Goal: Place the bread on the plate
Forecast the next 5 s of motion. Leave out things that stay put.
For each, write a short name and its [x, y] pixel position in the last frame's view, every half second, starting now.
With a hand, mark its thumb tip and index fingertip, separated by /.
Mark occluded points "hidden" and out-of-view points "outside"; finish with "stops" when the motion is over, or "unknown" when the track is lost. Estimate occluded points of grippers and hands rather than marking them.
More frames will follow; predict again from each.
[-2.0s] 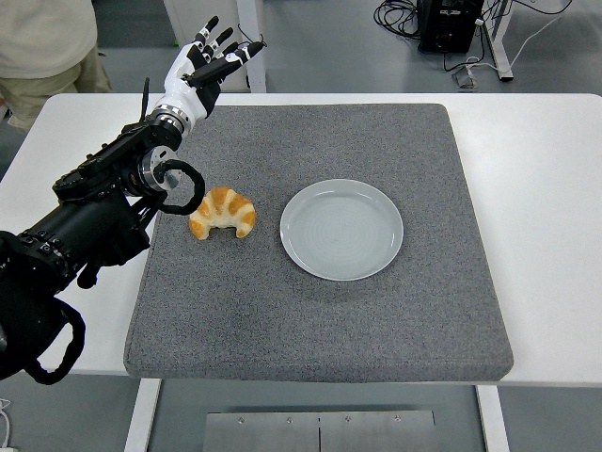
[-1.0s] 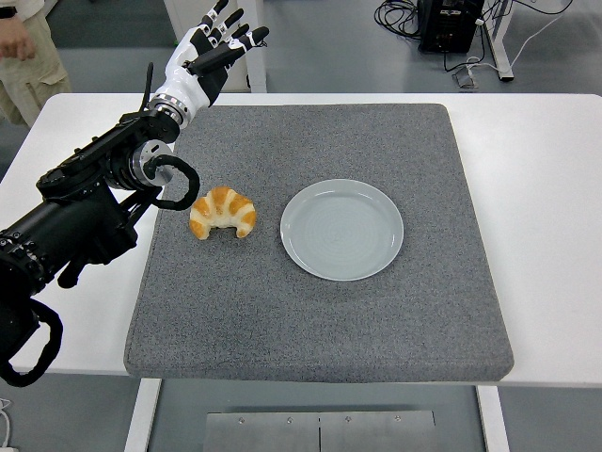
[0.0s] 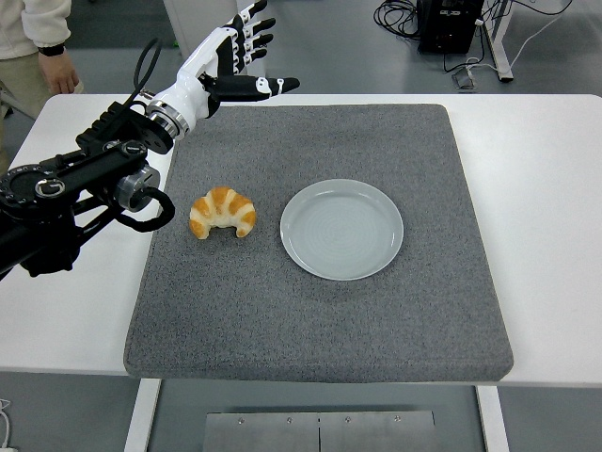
croissant: [223, 211] [223, 211] [223, 211] [223, 211] [223, 211] [223, 211] [224, 207] [230, 205] [230, 161] [230, 103] [228, 47]
white and black robot hand: [299, 83]/[265, 3] [272, 161]/[272, 69] [248, 214]/[265, 127] [235, 234]/[261, 153] [213, 244]/[241, 166] [218, 232]/[243, 156] [227, 227]/[251, 153] [235, 219]/[253, 189] [235, 177]/[253, 145] [235, 120]/[253, 85] [233, 65]/[252, 28]

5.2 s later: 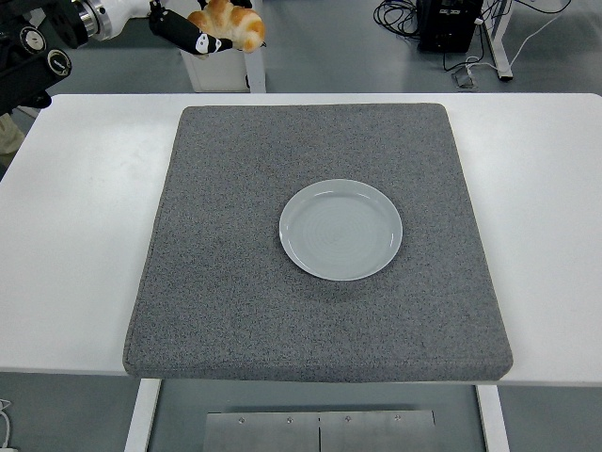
croissant: [227, 25] [320, 26] [394, 60] [389, 120] [373, 180] [344, 211] [340, 222] stops
white and black robot hand: [232, 44]/[251, 6] [323, 44]/[349, 6] [393, 79]/[425, 39] [387, 138]/[421, 107] [371, 195]/[403, 174] [344, 225]/[373, 206] [340, 236]/[369, 218] [335, 240]/[375, 202] [331, 224]/[384, 152] [344, 158]/[378, 65] [331, 91]/[326, 22]

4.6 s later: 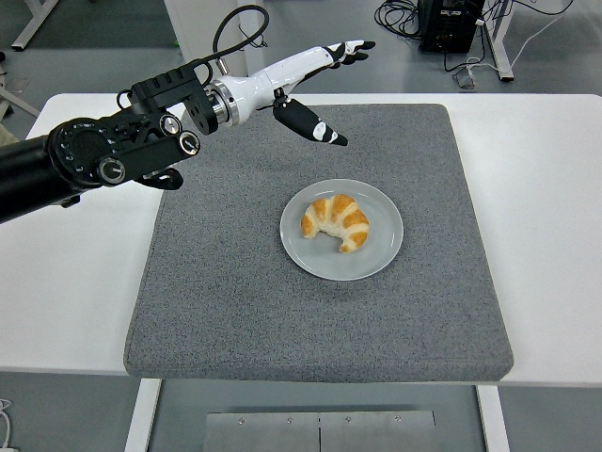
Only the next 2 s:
white and black robot hand: [347, 142]/[375, 44] [327, 80]/[315, 16] [301, 41]/[264, 3] [278, 42]/[240, 14] [274, 47]/[239, 24]

